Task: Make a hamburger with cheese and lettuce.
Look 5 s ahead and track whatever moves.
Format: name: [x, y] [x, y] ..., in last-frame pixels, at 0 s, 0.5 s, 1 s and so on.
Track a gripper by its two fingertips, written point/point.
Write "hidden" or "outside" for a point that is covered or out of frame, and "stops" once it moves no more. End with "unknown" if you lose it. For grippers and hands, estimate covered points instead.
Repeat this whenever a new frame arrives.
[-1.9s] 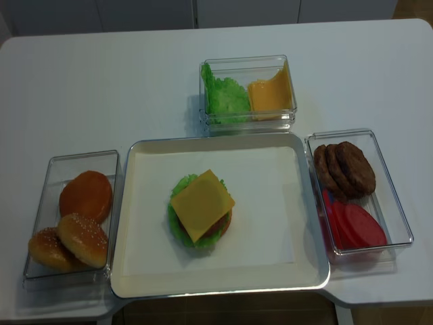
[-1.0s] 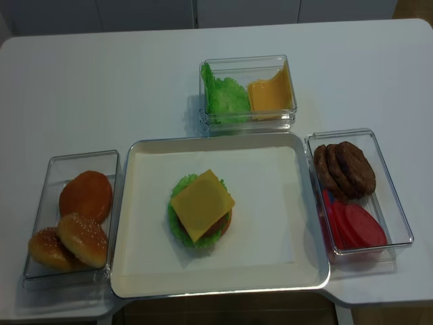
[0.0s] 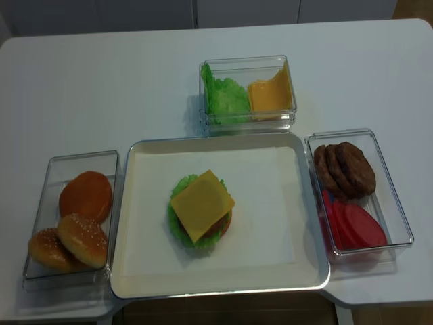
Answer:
black robot gripper: outside [26, 256]/[20, 265] [62, 215]/[37, 246] [68, 218]/[45, 251] [78, 219]/[56, 252] [86, 225]/[65, 256] [86, 223]/[67, 252] [84, 226]/[68, 249] [81, 229]/[69, 246] stops

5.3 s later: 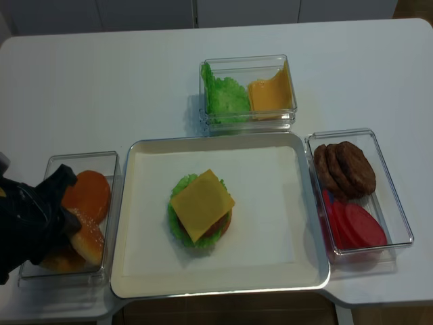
sesame top bun: [82, 236] [77, 227] [81, 215] [82, 192] [97, 159] [131, 140] [188, 148] [216, 140] [205, 140] [208, 158] [211, 172]
black robot gripper: [78, 226]/[68, 243] [76, 212]/[66, 227] [80, 201]/[71, 215] [79, 178]/[71, 192] [91, 145]/[83, 159] [123, 125]/[116, 140] [181, 133]/[174, 148] [209, 127]/[202, 141] [191, 127]/[185, 142] [194, 143]/[189, 159] [197, 157]/[191, 172]

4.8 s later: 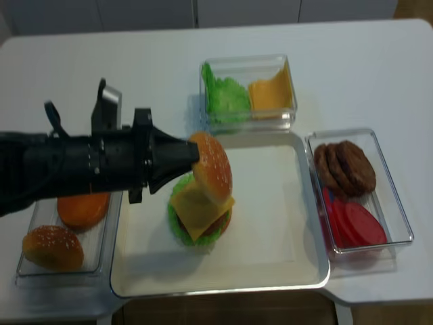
sesame top bun: [211, 168] [211, 176] [208, 179] [206, 181] [208, 183] [210, 186] [211, 188] [211, 188] [212, 189] [209, 190] [207, 193]
black robot gripper: [197, 153]/[191, 169] [196, 161]/[191, 176] [195, 165]/[190, 180] [194, 166]/[188, 181] [195, 169]/[190, 184] [196, 172]/[191, 186] [196, 175]/[191, 189] [197, 176]/[192, 191] [197, 176]/[193, 193] [192, 178]/[189, 195] [188, 184]/[185, 201]

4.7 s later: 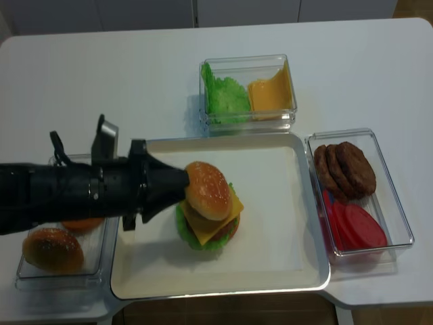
sesame top bun: [207, 191] [208, 194] [208, 198] [210, 199] stops
black robot gripper: [187, 179]/[185, 196] [188, 188]/[185, 204] [189, 196]/[185, 213] [191, 201]/[186, 217] [193, 206]/[187, 221] [193, 203]/[187, 221] [190, 195]/[181, 214] [174, 189]/[161, 207] [137, 188]/[122, 203] [89, 189]/[73, 203] outside

